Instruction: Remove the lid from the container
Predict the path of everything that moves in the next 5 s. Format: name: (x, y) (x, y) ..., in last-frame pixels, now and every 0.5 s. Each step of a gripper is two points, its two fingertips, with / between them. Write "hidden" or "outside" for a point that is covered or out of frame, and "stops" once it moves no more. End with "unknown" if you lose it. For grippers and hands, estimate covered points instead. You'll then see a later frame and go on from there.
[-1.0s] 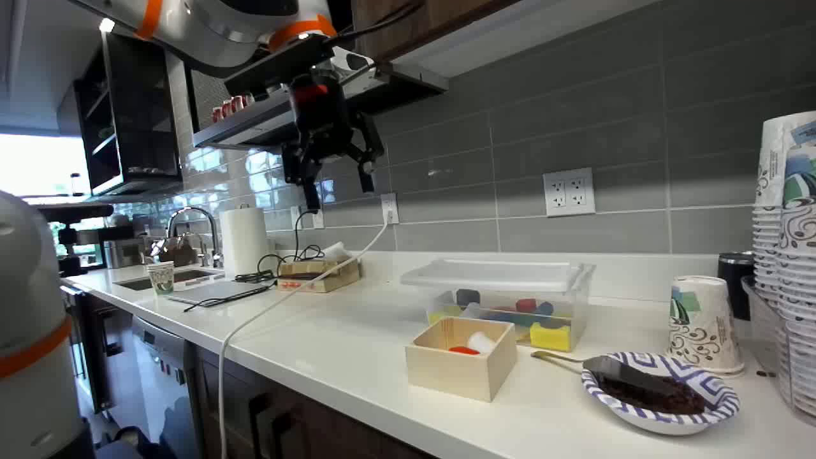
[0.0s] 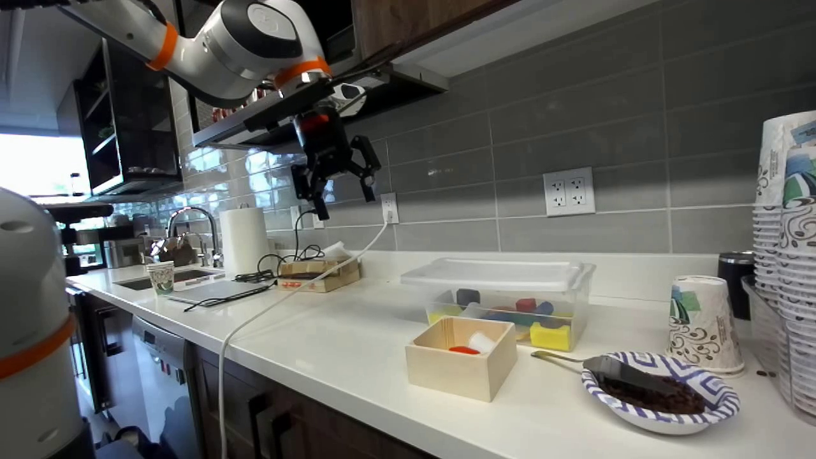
translucent white plastic lid: (495, 273) (495, 273) (495, 273) (495, 273) (495, 273) (495, 273) (495, 273) (491, 273) (482, 270) (467, 266) (452, 264)
gripper: (372, 202)/(328, 219) (387, 228)/(352, 244) (399, 241)/(370, 261) (412, 250)/(384, 269) (417, 259)/(390, 278) (420, 263)/(394, 281) (420, 272)/(405, 282) (419, 272)/(412, 278) (416, 268)/(409, 274) (400, 262)/(394, 269) (389, 261)/(383, 269)

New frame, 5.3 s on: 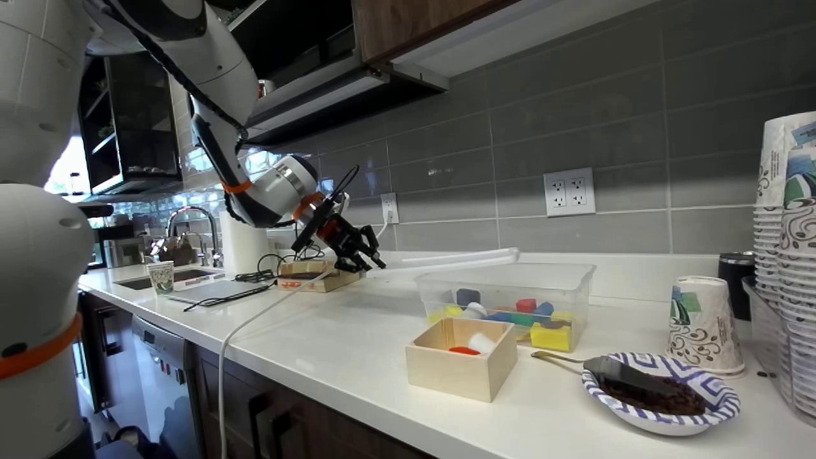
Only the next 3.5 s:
translucent white plastic lid: (444, 264) (428, 268) (414, 272) (406, 275) (408, 277) (413, 279) stops
gripper: (385, 266)/(379, 273) (373, 275)/(367, 282) (362, 280)/(356, 287) (351, 286)/(345, 293) (357, 281)/(348, 292) (367, 267)/(348, 292) (369, 264)/(349, 289) (367, 262)/(343, 285)

